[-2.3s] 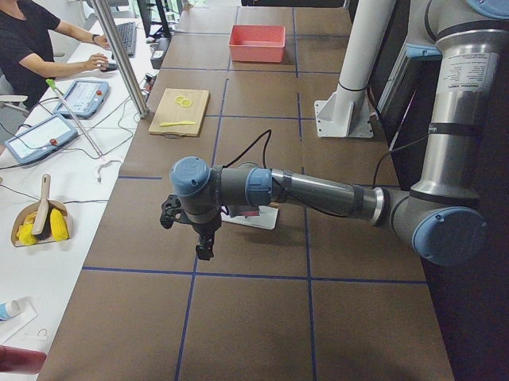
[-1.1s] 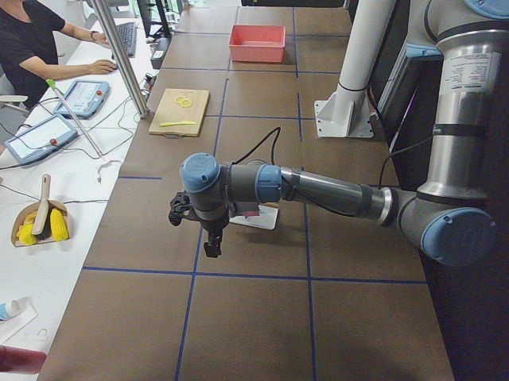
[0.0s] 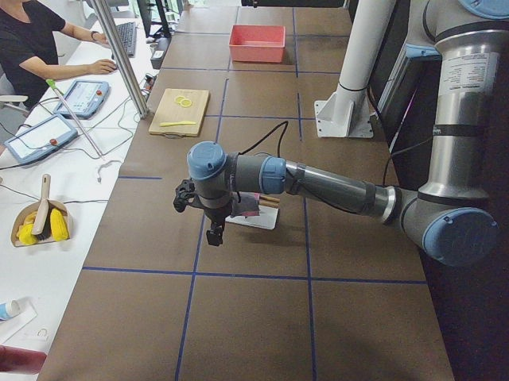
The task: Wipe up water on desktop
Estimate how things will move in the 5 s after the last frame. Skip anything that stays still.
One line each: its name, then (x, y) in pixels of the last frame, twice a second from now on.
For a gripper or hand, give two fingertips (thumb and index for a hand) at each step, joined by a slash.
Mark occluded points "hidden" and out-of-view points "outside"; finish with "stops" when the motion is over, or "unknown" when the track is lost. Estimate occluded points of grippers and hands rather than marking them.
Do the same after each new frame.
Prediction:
grey and pink cloth: (243, 204) (243, 204) (243, 204) (243, 204) (243, 204) (242, 203) (241, 201) (244, 168) (246, 135) (249, 102) (245, 92)
robot's left gripper: (220, 242)/(228, 215) (229, 207)/(237, 183) (237, 198)/(246, 178) (233, 205)/(241, 186) (235, 203)/(240, 189) (237, 199)/(239, 195) (237, 193)/(238, 192) (234, 155)/(234, 154) (249, 110)/(249, 109) (250, 90)/(250, 89) (243, 80)/(242, 80)
robot's right gripper: (256, 8)/(252, 3) (256, 11)/(253, 7) (256, 13)/(252, 9) (256, 14)/(252, 10) (256, 15)/(252, 11) (256, 15)/(252, 11) (256, 15)/(252, 11) (253, 18)/(248, 13) (248, 35)/(243, 31) (247, 47)/(242, 44) (250, 59)/(243, 56)

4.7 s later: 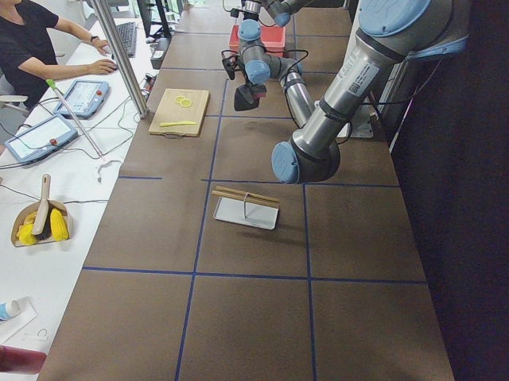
grey and pink cloth: (249, 97) (243, 90) (239, 85) (239, 84) (239, 83) (241, 84) (243, 86) (247, 83) (251, 79) hidden hidden
hand on the right: (103, 54)/(110, 52) (104, 51)/(110, 50) (104, 48)/(110, 48) (104, 48)/(110, 48) (104, 48)/(110, 48) (104, 46)/(109, 44) (103, 43)/(109, 41) (103, 43)/(109, 42) (103, 44)/(110, 43) (103, 42)/(109, 40) (103, 40)/(108, 38)
robot's left gripper: (248, 86)/(248, 85) (241, 76)/(241, 76) (242, 70)/(241, 70) (241, 69)/(241, 69) (242, 68)/(241, 67) (243, 67)/(242, 66) (244, 67)/(242, 66) (246, 70)/(240, 63) (248, 69)/(239, 59) (244, 77)/(235, 66) (234, 95)/(228, 83)
robot's right gripper: (248, 51)/(243, 49) (251, 64)/(244, 61) (259, 76)/(250, 73) (261, 81)/(253, 77) (256, 79)/(248, 74) (256, 81)/(249, 75) (253, 81)/(250, 79) (251, 80)/(251, 79) (254, 72)/(253, 72) (259, 68)/(258, 67) (265, 84)/(265, 83)

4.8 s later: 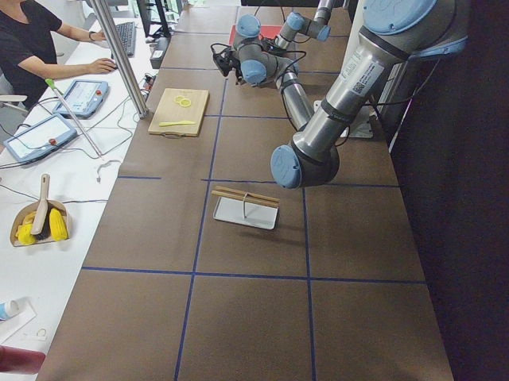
grey and pink cloth: hidden hidden (260, 93) hidden hidden hidden hidden hidden hidden hidden (250, 49)
robot's left gripper: (238, 85)/(230, 73) (228, 113)/(224, 99) (221, 131)/(221, 117) (218, 151)/(220, 137) (217, 164)/(220, 151) (219, 174)/(223, 160) (219, 175)/(223, 161) (219, 174)/(223, 161) (219, 175)/(224, 161) (220, 178)/(224, 164) (219, 180)/(224, 165)
robot's right gripper: (263, 76)/(263, 76) (268, 99)/(268, 98) (266, 95)/(266, 95) (266, 78)/(266, 78) (268, 92)/(268, 92) (267, 111)/(266, 110) (265, 92)/(264, 92) (264, 80)/(264, 80) (265, 96)/(265, 96) (261, 82)/(261, 81) (253, 43)/(253, 43)

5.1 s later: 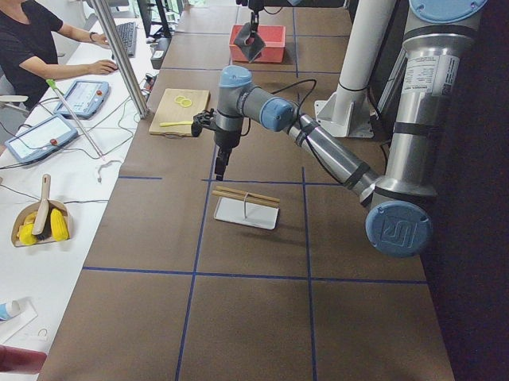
grey and pink cloth: (250, 43) (252, 37) (254, 32) (255, 38) (255, 43) stops
hand on the left: (111, 62)/(117, 65) (111, 62)/(117, 65) (111, 62)/(117, 65) (111, 62)/(117, 65) (111, 62)/(117, 65) (111, 62)/(117, 65) (111, 62)/(117, 65) (111, 62)/(117, 65) (111, 62)/(117, 65) (109, 58)/(116, 61) (106, 50)/(113, 53)
robot's left gripper: (219, 180)/(224, 166) (220, 180)/(225, 166) (220, 180)/(225, 165) (220, 180)/(225, 165) (215, 188)/(222, 171) (203, 226)/(214, 202) (222, 248)/(229, 220) (234, 252)/(238, 224) (237, 253)/(241, 225) (232, 251)/(238, 223) (230, 249)/(236, 221)
robot's right gripper: (253, 36)/(253, 35) (258, 18)/(258, 18) (258, 24)/(258, 24) (260, 32)/(258, 28) (255, 19)/(252, 11) (252, 5)/outside outside outside stops

